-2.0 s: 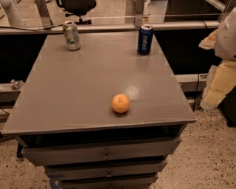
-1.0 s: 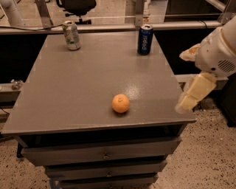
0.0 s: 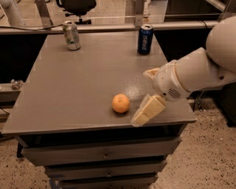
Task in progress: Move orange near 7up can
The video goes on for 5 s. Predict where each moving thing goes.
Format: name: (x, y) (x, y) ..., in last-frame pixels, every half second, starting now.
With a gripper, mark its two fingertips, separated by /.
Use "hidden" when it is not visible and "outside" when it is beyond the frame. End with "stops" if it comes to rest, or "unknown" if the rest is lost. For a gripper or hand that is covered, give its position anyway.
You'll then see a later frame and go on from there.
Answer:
orange: (121, 103) (121, 103) (121, 103) (121, 102) (124, 99) (139, 80) (143, 70) (138, 66) (122, 55) (108, 47) (99, 42)
robot gripper: (135, 124)/(144, 74) (124, 125)/(136, 77) (114, 121)/(128, 83) (114, 113)/(121, 92) (117, 107)/(121, 92) (132, 88)/(137, 73) (136, 78)/(142, 63) (130, 74)/(136, 60) (115, 63)/(121, 50) (102, 55)/(107, 42) (93, 49)/(98, 38)

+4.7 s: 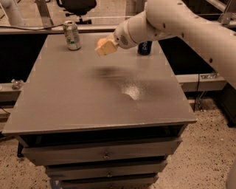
orange: (104, 45) (97, 41) (91, 39) (84, 39) (80, 40) (79, 42) (79, 45) (80, 49) stops
robot gripper: (98, 52)/(103, 40) (91, 47)/(96, 37) (84, 44)/(89, 35) (78, 44)/(83, 35) (73, 45)/(79, 37) (72, 47)/(78, 38) (68, 49)/(79, 35) (64, 53)/(81, 32) (67, 55)/(88, 32) (73, 56)/(96, 34) (85, 59)/(110, 37)

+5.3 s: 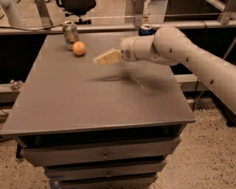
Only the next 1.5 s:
robot gripper: (95, 62)/(122, 39) (113, 66)/(137, 42) (122, 67)/(145, 43) (125, 67)/(148, 42)

